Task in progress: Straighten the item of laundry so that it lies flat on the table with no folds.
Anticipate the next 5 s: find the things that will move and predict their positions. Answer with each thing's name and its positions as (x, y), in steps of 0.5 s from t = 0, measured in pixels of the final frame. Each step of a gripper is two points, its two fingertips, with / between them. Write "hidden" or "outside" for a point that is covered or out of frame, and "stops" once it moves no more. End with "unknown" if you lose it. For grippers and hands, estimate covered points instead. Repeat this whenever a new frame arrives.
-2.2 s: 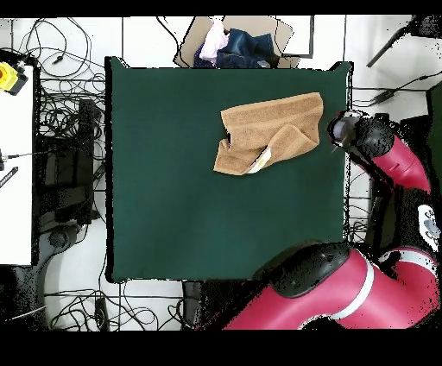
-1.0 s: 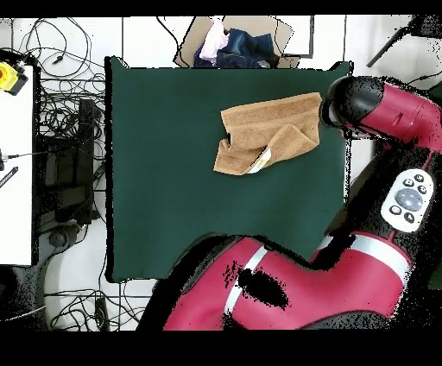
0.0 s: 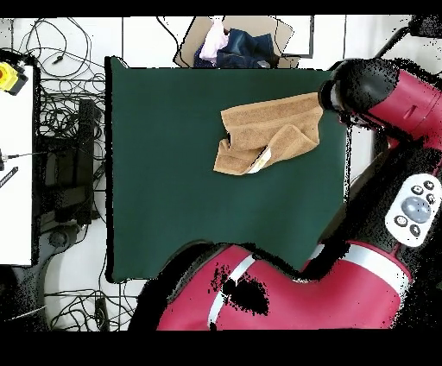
gripper: (358, 99)/(357, 115) (336, 89)/(332, 105) (332, 87)/(327, 102) (320, 90)/(316, 105) (305, 97)/(302, 112) (298, 108)/(296, 122) (294, 122)/(293, 134) (292, 133)/(292, 145) (293, 134)/(293, 145) (295, 146)/(295, 157) (301, 169)/(302, 179)

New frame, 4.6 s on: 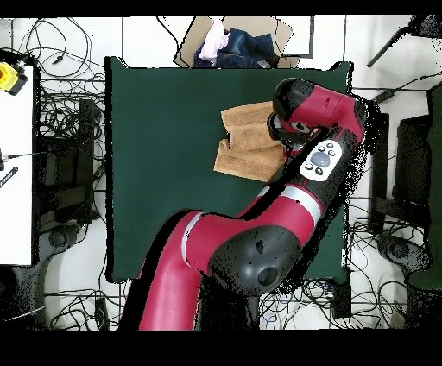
gripper: (297, 155)/(298, 165) (302, 172)/(303, 182) (310, 179)/(312, 188) (317, 179)/(318, 188) (314, 167)/(315, 178) (320, 121)/(320, 134) (318, 136)/(318, 149) (312, 149)/(313, 162) (325, 150)/(324, 163) (323, 155)/(322, 168) (320, 159)/(318, 172)

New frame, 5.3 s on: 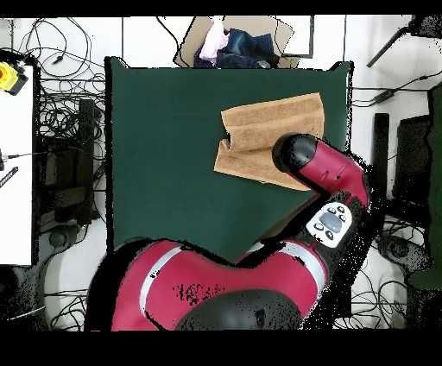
gripper: (314, 160)/(313, 172) (300, 154)/(299, 167) (295, 158)/(293, 170) (291, 165)/(290, 177) (291, 174)/(290, 185) (293, 175)/(293, 186) (295, 174)/(295, 186) (295, 175)/(295, 186) (298, 176)/(298, 187) stops

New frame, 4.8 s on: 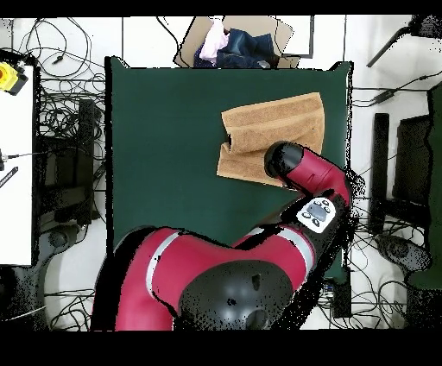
gripper: (300, 172)/(300, 184) (299, 175)/(298, 187) (296, 176)/(294, 187) (295, 175)/(293, 187) (294, 175)/(293, 187) (294, 175)/(293, 187) (293, 180)/(293, 180) (294, 181)/(294, 181) (294, 181)/(294, 181) (295, 186)/(295, 186) (299, 200)/(299, 200)

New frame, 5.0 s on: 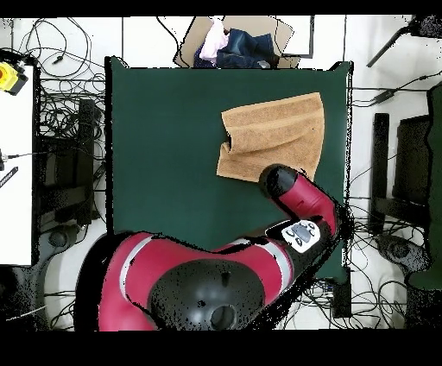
gripper: (298, 197)/(298, 197) (299, 209)/(299, 209) (298, 208)/(295, 219) (298, 207)/(295, 219) (301, 210)/(299, 222) (306, 207)/(304, 219) (307, 206)/(306, 218) (309, 196)/(307, 210) (317, 173)/(315, 187) (339, 155)/(337, 170) (337, 155)/(335, 169)

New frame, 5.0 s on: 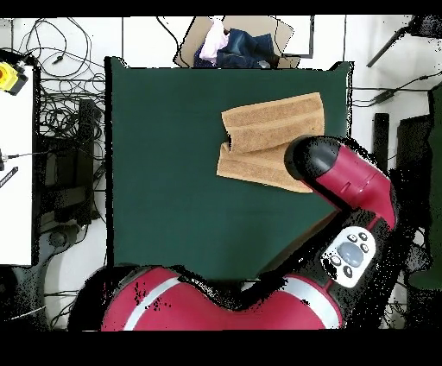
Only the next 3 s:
gripper: (333, 158)/(331, 172) (315, 175)/(315, 188) (304, 169)/(302, 182) (304, 158)/(301, 170) (298, 152)/(295, 165) (290, 147)/(287, 159) (288, 147)/(285, 158)

